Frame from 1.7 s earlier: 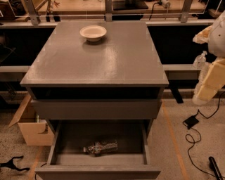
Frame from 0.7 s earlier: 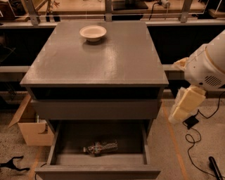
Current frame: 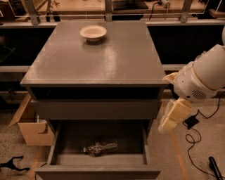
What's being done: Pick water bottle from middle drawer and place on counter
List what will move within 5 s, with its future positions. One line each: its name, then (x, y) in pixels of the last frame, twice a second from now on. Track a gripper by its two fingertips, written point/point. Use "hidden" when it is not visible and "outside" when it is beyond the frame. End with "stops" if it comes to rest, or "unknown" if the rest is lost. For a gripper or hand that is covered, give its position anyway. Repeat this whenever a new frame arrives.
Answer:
robot gripper with yellow fingers: (160, 131)/(162, 79) (155, 145)/(158, 96) (146, 157)/(153, 111) (142, 161)/(150, 116) (138, 163)/(147, 120) (133, 163)/(142, 122) (127, 162)/(136, 123) (122, 163)/(131, 125) (121, 163)/(131, 127) (117, 162)/(126, 127) (112, 162)/(120, 128)

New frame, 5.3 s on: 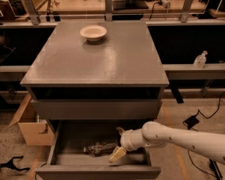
robot gripper with yellow fingers: (110, 161)/(117, 128) (106, 161)/(112, 128) (102, 161)/(108, 128) (99, 161)/(104, 128) (98, 162)/(104, 129) (98, 160)/(104, 131) (98, 159)/(103, 133) (98, 155)/(101, 139) (99, 153)/(102, 142) (101, 153)/(103, 141) (103, 154)/(104, 140)

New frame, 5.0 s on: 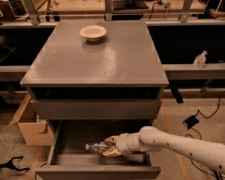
clear plastic water bottle: (104, 147) (104, 145) (106, 141) (109, 135) (112, 132) (116, 124) (121, 115) (120, 107) (117, 96) (112, 82) (106, 70)
robot gripper with yellow fingers: (103, 154)/(104, 140) (103, 152)/(105, 137) (105, 149)/(107, 133) (108, 143)/(109, 126) (111, 140)/(112, 123) (115, 132)/(117, 115) (120, 123)/(121, 106) (119, 115)/(120, 98) (117, 104)/(116, 86) (113, 90)/(112, 71) (108, 78)/(105, 60)

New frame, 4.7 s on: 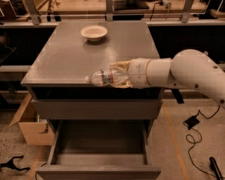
clear plastic water bottle: (111, 77) (104, 67) (98, 60) (95, 57) (94, 54) (95, 53) (98, 55) (101, 56) (101, 56) stops
robot gripper with yellow fingers: (112, 85)/(110, 66) (106, 75)/(102, 57) (101, 68)/(96, 51) (97, 64)/(93, 48) (95, 61)/(93, 46) (94, 59)/(95, 45) (95, 60)/(98, 46) (97, 60)/(101, 47) (97, 62)/(103, 45) (98, 65)/(106, 42) (98, 69)/(108, 39)

